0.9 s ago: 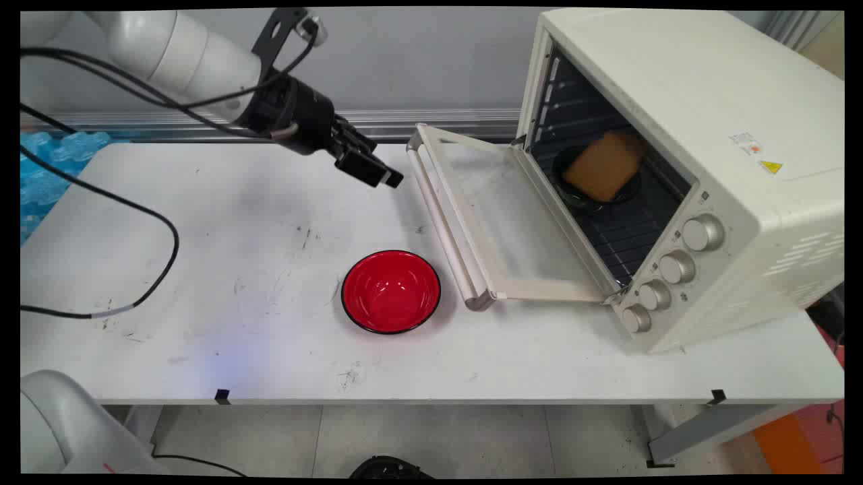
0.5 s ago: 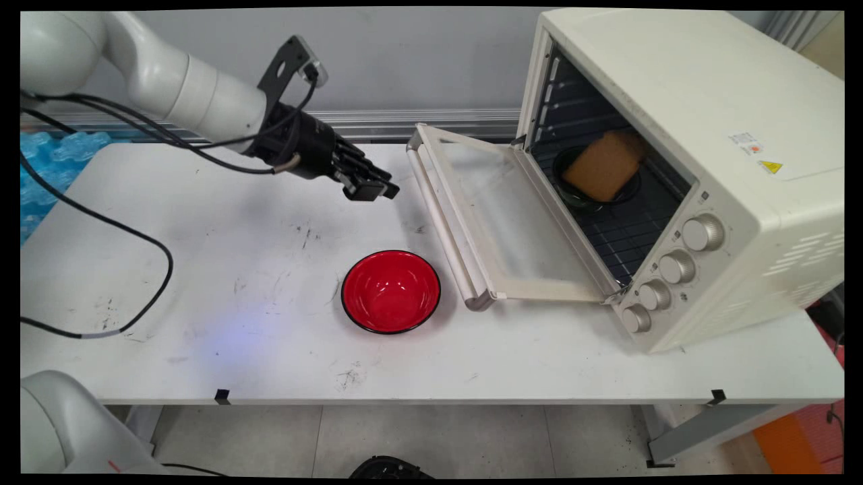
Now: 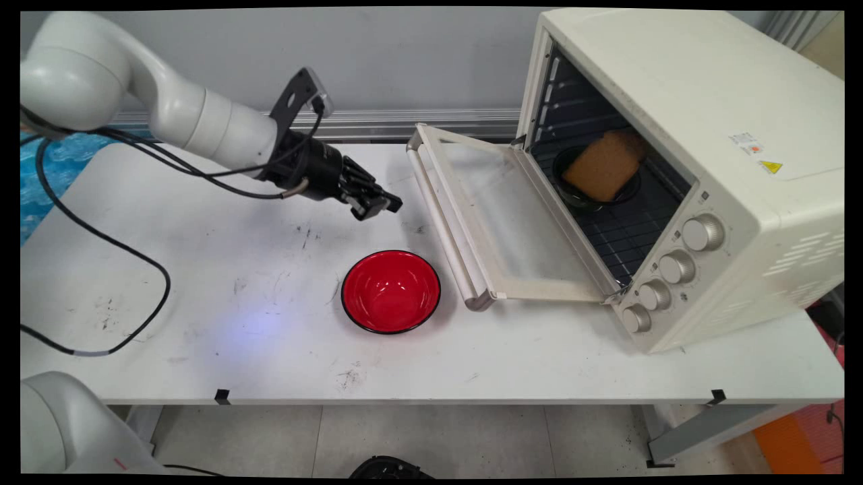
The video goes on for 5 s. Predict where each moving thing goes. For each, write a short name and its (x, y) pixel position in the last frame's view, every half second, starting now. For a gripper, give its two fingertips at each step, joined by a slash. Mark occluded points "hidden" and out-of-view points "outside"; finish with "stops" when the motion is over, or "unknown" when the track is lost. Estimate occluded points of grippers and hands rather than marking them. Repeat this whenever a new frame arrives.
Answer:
toaster oven door: (504, 217) (504, 217) (504, 217) (505, 216) (506, 216) (510, 209) (515, 202) (520, 194) (528, 188) (535, 182) (559, 173)
black robot gripper: (361, 214)/(398, 205) (368, 231)/(403, 219) (380, 234)/(415, 221) (389, 233)/(423, 219) (397, 232)/(431, 217) (403, 222)/(438, 206) (410, 210)/(445, 194) (416, 199)/(453, 181) (428, 185)/(464, 168) (438, 175)/(474, 156) (443, 165)/(480, 146)

